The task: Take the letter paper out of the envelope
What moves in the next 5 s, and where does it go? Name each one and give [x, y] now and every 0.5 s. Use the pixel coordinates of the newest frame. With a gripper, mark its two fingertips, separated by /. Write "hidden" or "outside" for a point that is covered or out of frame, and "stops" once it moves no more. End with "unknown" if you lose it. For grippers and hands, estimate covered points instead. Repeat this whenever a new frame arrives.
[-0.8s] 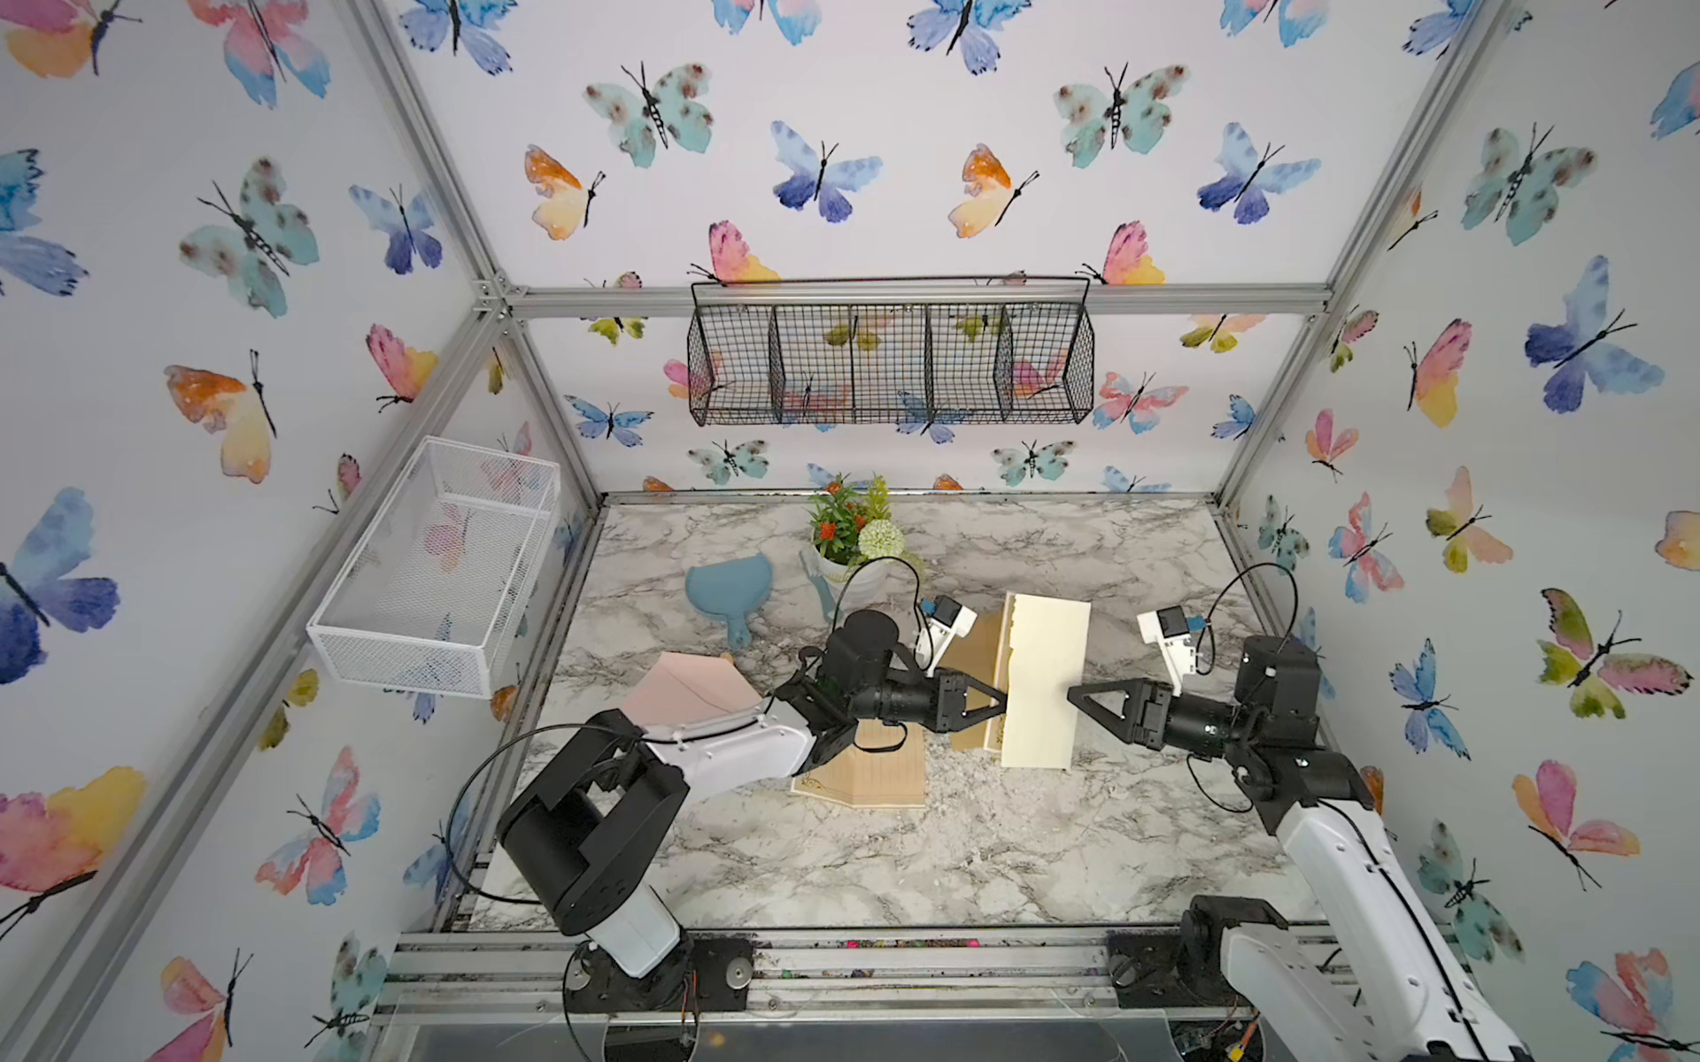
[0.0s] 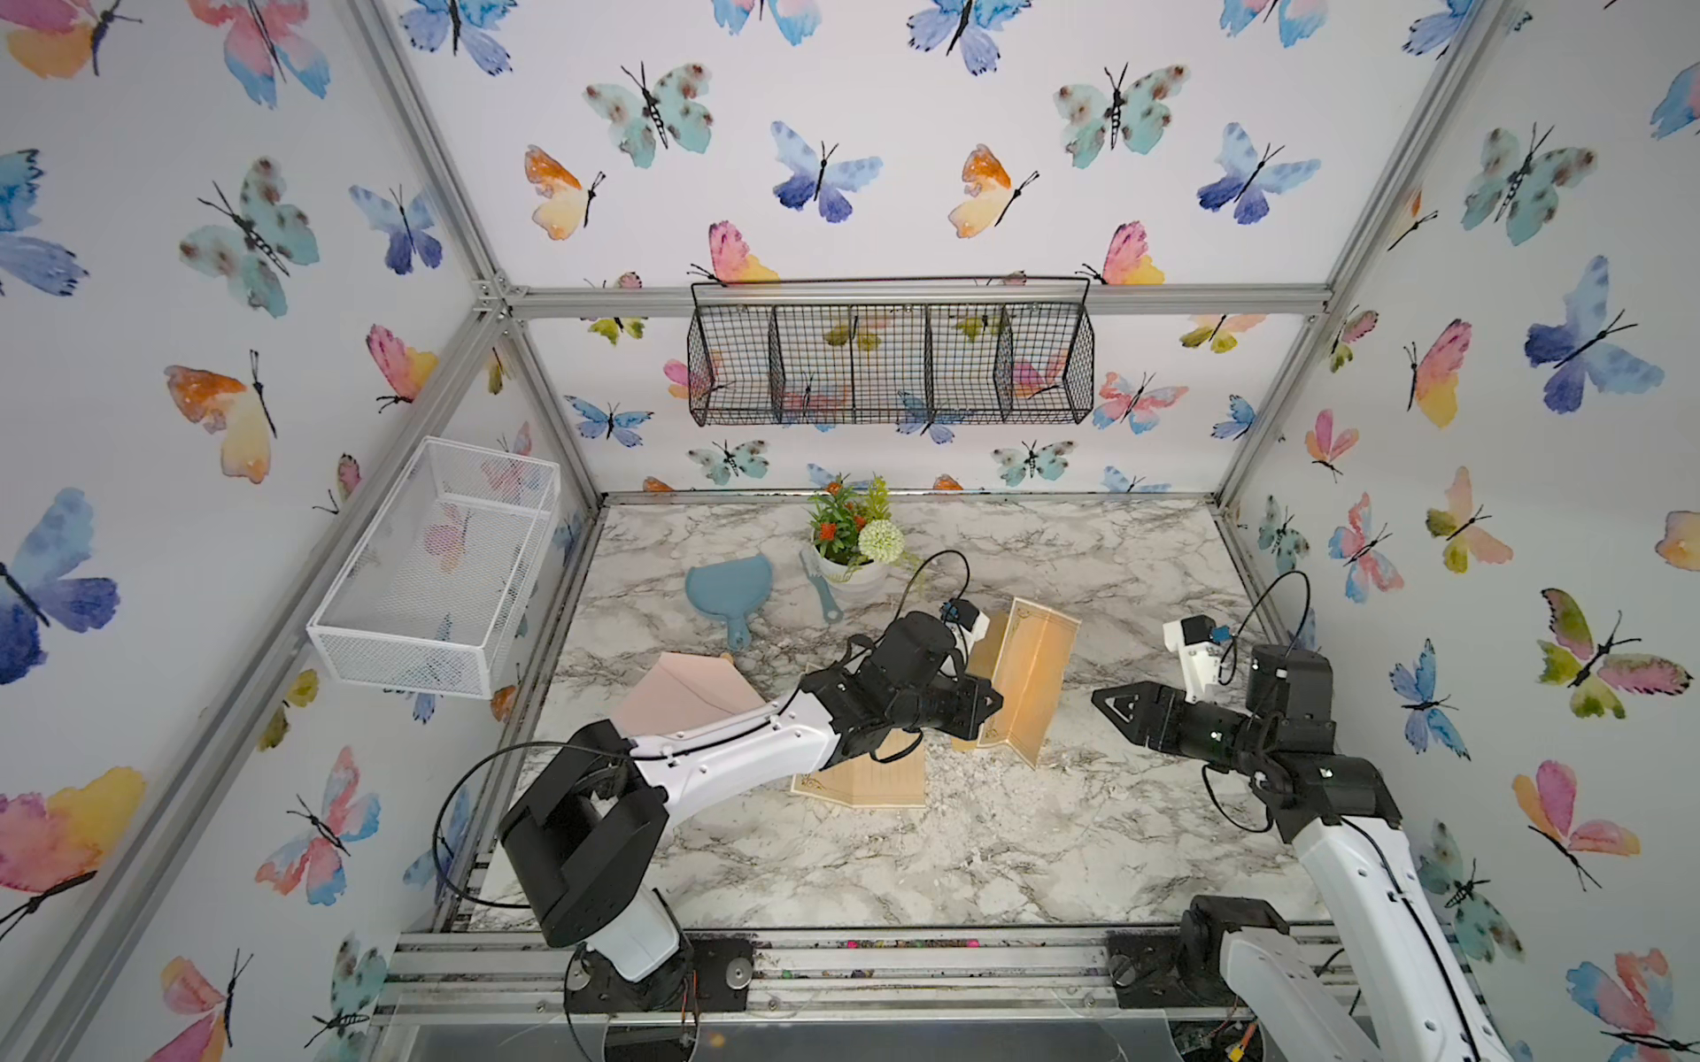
cream folded letter paper: [1028, 677] [1031, 682] [1049, 690] [1040, 689] [1024, 686] [1019, 687] [1022, 676] [1056, 632] [1091, 588] [1102, 590] [1097, 621]
robot's left gripper: [999, 700]/[999, 700] [1009, 707]/[1009, 707] [1022, 711]/[1022, 711] [1001, 710]/[1001, 710] [954, 698]/[954, 698] [946, 698]/[946, 698] [938, 692]/[946, 694] [912, 685]/[926, 686] [903, 685]/[916, 687] [856, 685]/[870, 685] [853, 688]/[866, 689]
robot's right gripper: [1093, 695]/[1116, 701] [1083, 698]/[1103, 703] [1065, 701]/[1082, 705] [1075, 705]/[1076, 705] [1077, 708]/[1079, 708] [1073, 708]/[1074, 708] [1075, 695]/[1076, 695] [1085, 686]/[1087, 686] [1110, 610]/[1111, 610] [1142, 609]/[1144, 610] [1120, 643]/[1121, 644]

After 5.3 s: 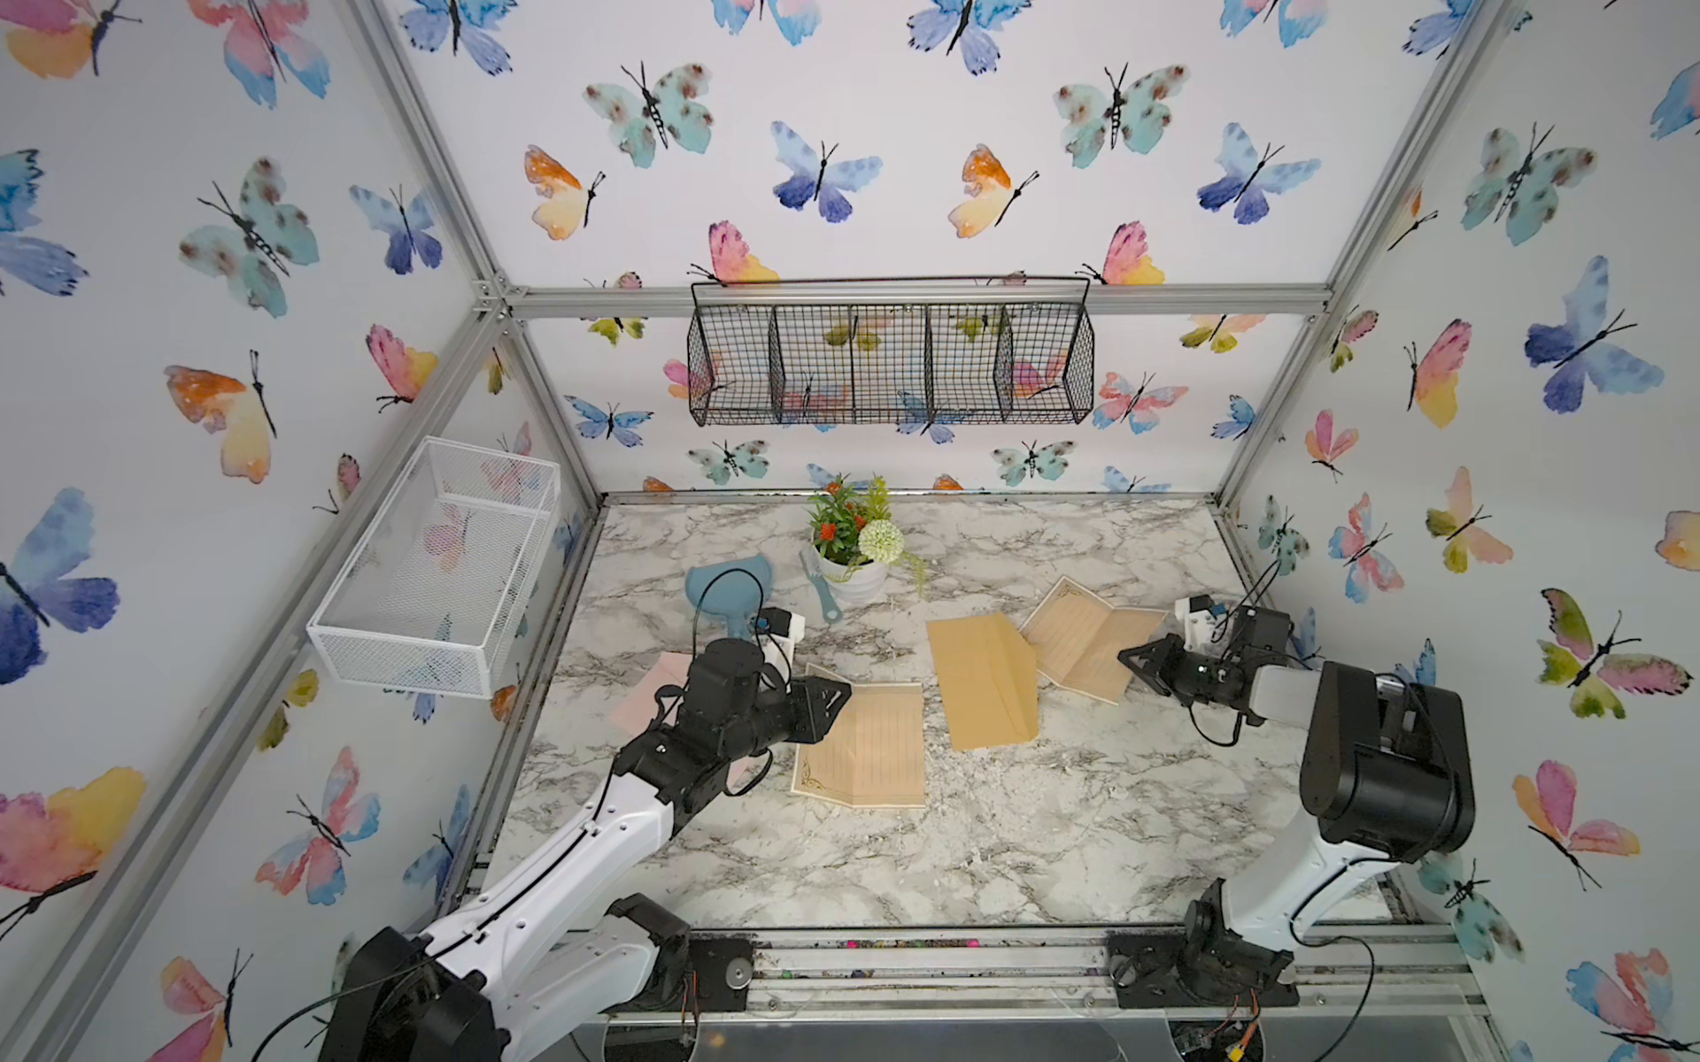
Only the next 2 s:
robot's left gripper: [837, 689]/[849, 689] [800, 687]/[835, 685] [661, 664]/[718, 641] [652, 671]/[707, 657] [657, 662]/[720, 657]
robot's right gripper: [1119, 655]/[1122, 657] [1136, 648]/[1167, 669] [1177, 625]/[1229, 647] [1168, 660]/[1232, 680] [1117, 637]/[1185, 641]

